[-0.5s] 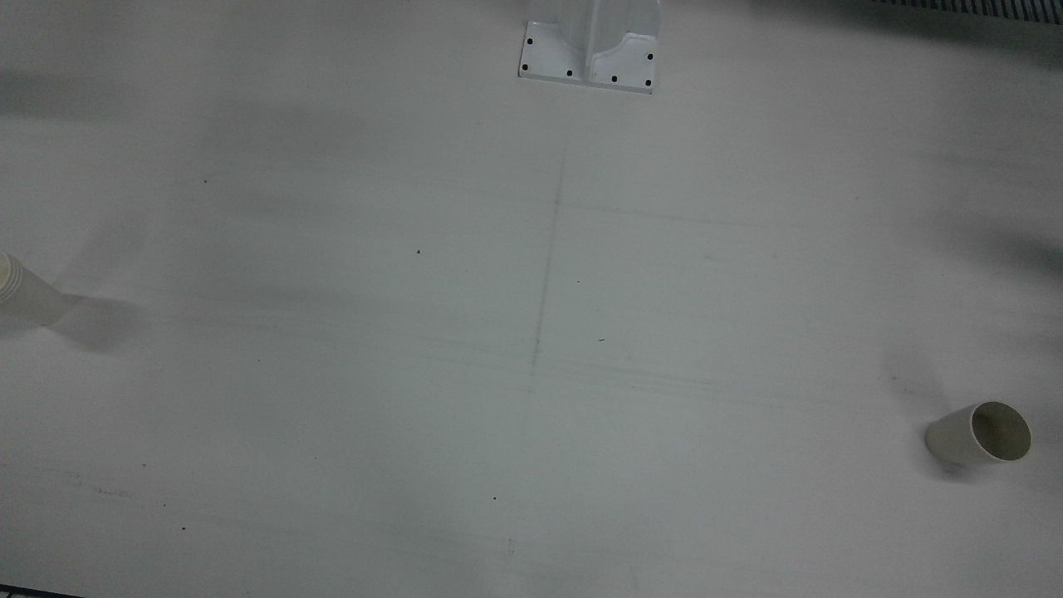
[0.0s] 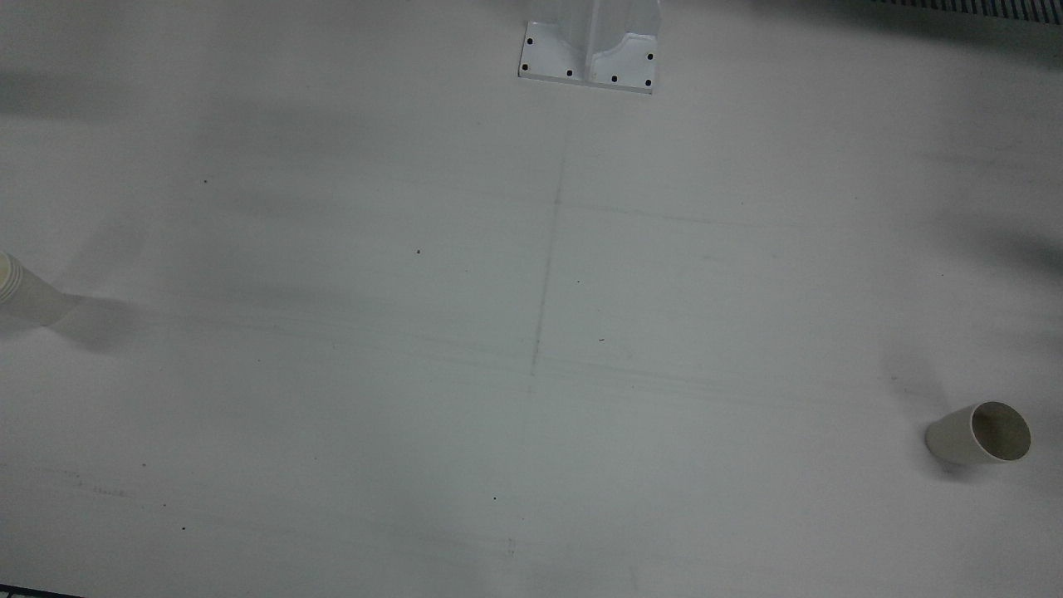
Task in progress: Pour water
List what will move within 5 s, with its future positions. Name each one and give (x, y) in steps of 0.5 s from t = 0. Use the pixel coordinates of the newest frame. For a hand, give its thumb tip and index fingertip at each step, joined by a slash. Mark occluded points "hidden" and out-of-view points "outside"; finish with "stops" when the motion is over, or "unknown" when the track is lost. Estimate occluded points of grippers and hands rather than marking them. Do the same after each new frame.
white paper cup: (978, 434) (978, 434) (978, 434) (977, 431) (974, 427) (971, 423) (963, 429) (955, 438) (956, 439) (958, 439) (952, 433)
right robot hand: outside outside (990, 344)/(1046, 525) (980, 346)/(1027, 508) (960, 350)/(989, 474) (940, 355)/(952, 441) (927, 380)/(940, 444) (914, 409)/(933, 455) (916, 415)/(933, 456) (920, 415)/(935, 455) (914, 408)/(929, 449)

